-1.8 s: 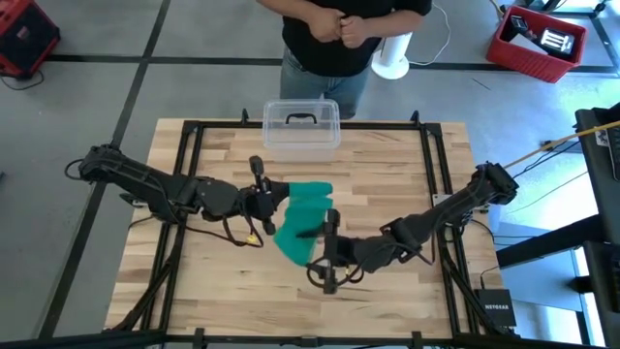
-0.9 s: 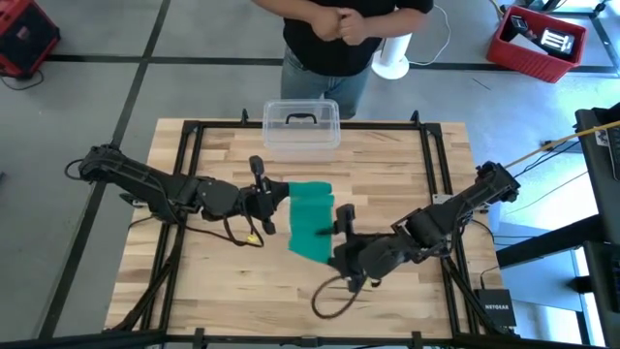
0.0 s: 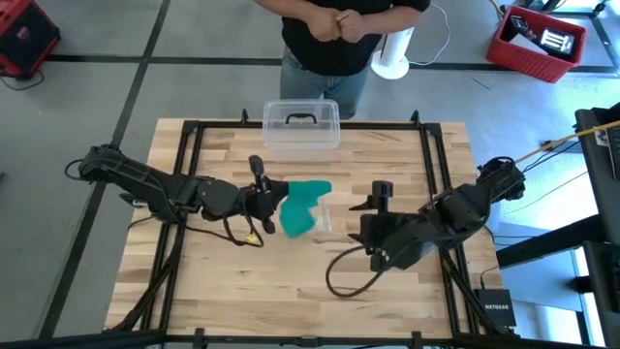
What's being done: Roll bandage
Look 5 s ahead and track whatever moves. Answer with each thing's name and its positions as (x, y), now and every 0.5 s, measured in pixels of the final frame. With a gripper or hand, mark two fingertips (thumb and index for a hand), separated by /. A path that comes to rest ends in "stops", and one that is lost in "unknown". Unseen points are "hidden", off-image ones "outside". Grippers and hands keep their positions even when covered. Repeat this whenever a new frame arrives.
green bandage: (302, 204) (305, 206) (304, 211) (307, 211) (310, 214) (309, 218) (311, 217) (312, 214) (311, 218) (312, 224) (304, 219)
hand on the left: (340, 14)/(341, 28) (343, 8)/(345, 22) (332, 12)/(331, 28) (309, 4)/(310, 17) outside outside outside outside outside outside outside
hand on the right: (337, 15)/(340, 23) (342, 2)/(325, 32) (326, 15)/(325, 23) outside outside outside outside outside outside outside outside
robot's left gripper: (297, 185)/(297, 185) (297, 195)/(297, 195) (296, 196)/(296, 197) (296, 197)/(296, 197) (294, 200)/(294, 200) (293, 191)/(293, 191) (294, 199)/(294, 199) (294, 195)/(294, 195) (296, 201)/(296, 201) stops
robot's right gripper: (349, 235)/(350, 211) (339, 229)/(344, 208) (316, 226)/(317, 205) (315, 216)/(315, 214) (324, 224)/(324, 223) (323, 239)/(323, 238) (326, 232)/(326, 232) (326, 241)/(326, 241) (318, 231)/(319, 223) (339, 247)/(339, 223) (313, 236)/(315, 212)

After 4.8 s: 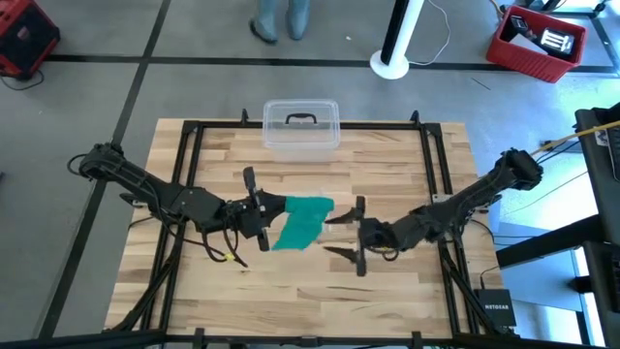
green bandage: (303, 220) (305, 216) (306, 213) (304, 214) (303, 215) (304, 218) (301, 213) (298, 215) (297, 221) (296, 226) (293, 244)
robot's left gripper: (296, 200)/(296, 201) (296, 200)/(296, 200) (296, 194)/(297, 195) (288, 194)/(288, 195) (289, 203)/(289, 204) (289, 203)/(289, 205) (290, 199)/(290, 200) (288, 200)/(288, 201) (288, 202)/(288, 203) (285, 214)/(285, 215) (274, 253)/(274, 254)
robot's right gripper: (323, 246)/(324, 222) (305, 231)/(306, 213) (305, 231)/(305, 230) (304, 246)/(304, 245) (296, 245)/(297, 230) (315, 243)/(317, 220) (309, 250)/(311, 230) (316, 245)/(318, 226) (301, 242)/(302, 224) (301, 222)/(301, 220) (309, 201)/(309, 201)

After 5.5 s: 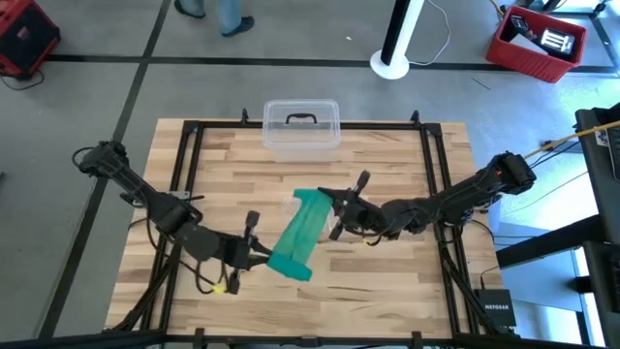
green bandage: (301, 236) (306, 225) (306, 232) (304, 232) (301, 235) (302, 232) (306, 219) (306, 227) (304, 241) stops
robot's left gripper: (279, 259)/(279, 260) (288, 230)/(288, 231) (298, 198)/(298, 199) (299, 201)/(299, 202) (296, 207)/(296, 208) (296, 207)/(296, 208) (296, 203)/(296, 204) (294, 215)/(294, 216) (295, 227)/(295, 228) stops
robot's right gripper: (319, 188)/(319, 187) (320, 213)/(320, 213) (309, 275)/(309, 275) (296, 266)/(296, 263) (295, 266)/(296, 243) (308, 266)/(307, 252) (317, 293)/(314, 283) (328, 276)/(332, 251) (313, 264)/(319, 241) (310, 253)/(312, 243) (320, 257)/(320, 257)

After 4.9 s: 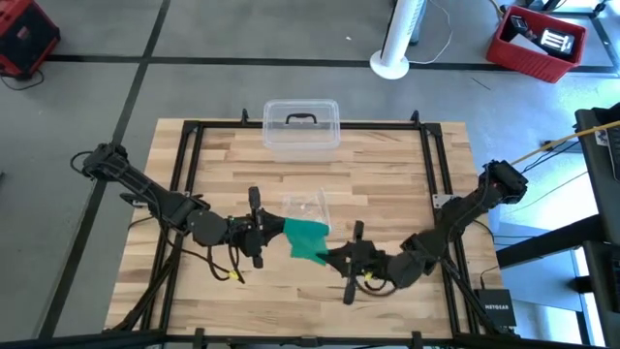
green bandage: (307, 237) (306, 238) (307, 238) (305, 230) (306, 229) (306, 229) (307, 229) (307, 226) (299, 225) (296, 226) (292, 230)
hand on the right: outside outside outside outside outside outside (141, 9)/(147, 14) (45, 26)/(55, 32) (70, 87)/(82, 87) outside outside
robot's left gripper: (293, 223)/(293, 224) (295, 224)/(295, 225) (294, 225)/(294, 226) (297, 217)/(297, 218) (298, 218)/(298, 219) (298, 218)/(298, 219) (296, 212)/(296, 213) (291, 189)/(291, 190) (282, 186)/(282, 188) (282, 217)/(282, 219) (283, 214)/(283, 215)
robot's right gripper: (316, 255)/(317, 254) (307, 266)/(307, 266) (315, 267)/(315, 250) (330, 261)/(331, 236) (313, 258)/(317, 235) (299, 250)/(301, 234) (302, 257)/(302, 257) (307, 278)/(307, 278) (309, 274)/(309, 274) (298, 256)/(298, 248) (300, 255)/(303, 233)

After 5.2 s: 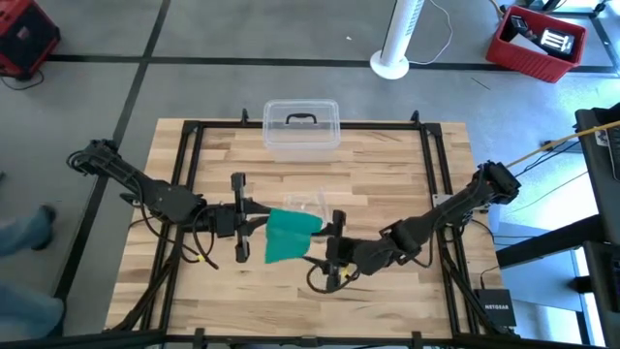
green bandage: (290, 232) (291, 230) (290, 236) (290, 247) (295, 242) (301, 237) (304, 237) (302, 237) (301, 238) (301, 234) (302, 226)
robot's left gripper: (283, 214)/(283, 215) (283, 214)/(283, 215) (280, 220)/(280, 221) (268, 256)/(268, 257) (277, 261)/(277, 262) (288, 231)/(288, 232) (296, 208)/(296, 209) (294, 217)/(294, 219) stops
robot's right gripper: (302, 258)/(305, 237) (294, 257)/(295, 240) (298, 235)/(298, 234) (311, 207)/(311, 206) (315, 195)/(316, 195) (315, 237)/(315, 237) (303, 281)/(303, 281) (296, 256)/(297, 250) (295, 270)/(298, 248) (303, 274)/(301, 264) (309, 287)/(308, 272)

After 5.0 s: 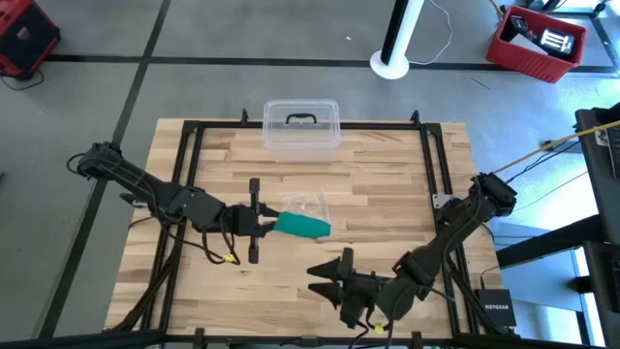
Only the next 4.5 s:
robot's left gripper: (294, 218)/(294, 219) (291, 228)/(291, 229) (289, 231)/(288, 232) (288, 215)/(288, 216) (288, 218)/(288, 219) (289, 224)/(289, 225) (289, 226)/(289, 228) (289, 225)/(289, 226) (289, 225)/(289, 226) (287, 232)/(287, 233)
robot's right gripper: (309, 287)/(308, 272) (304, 264)/(311, 244) (293, 262)/(295, 253) (307, 266)/(307, 266) (308, 275)/(308, 275) (299, 259)/(300, 256) (313, 259)/(318, 240) (301, 257)/(306, 241) (297, 248)/(301, 237) (314, 227)/(314, 226)

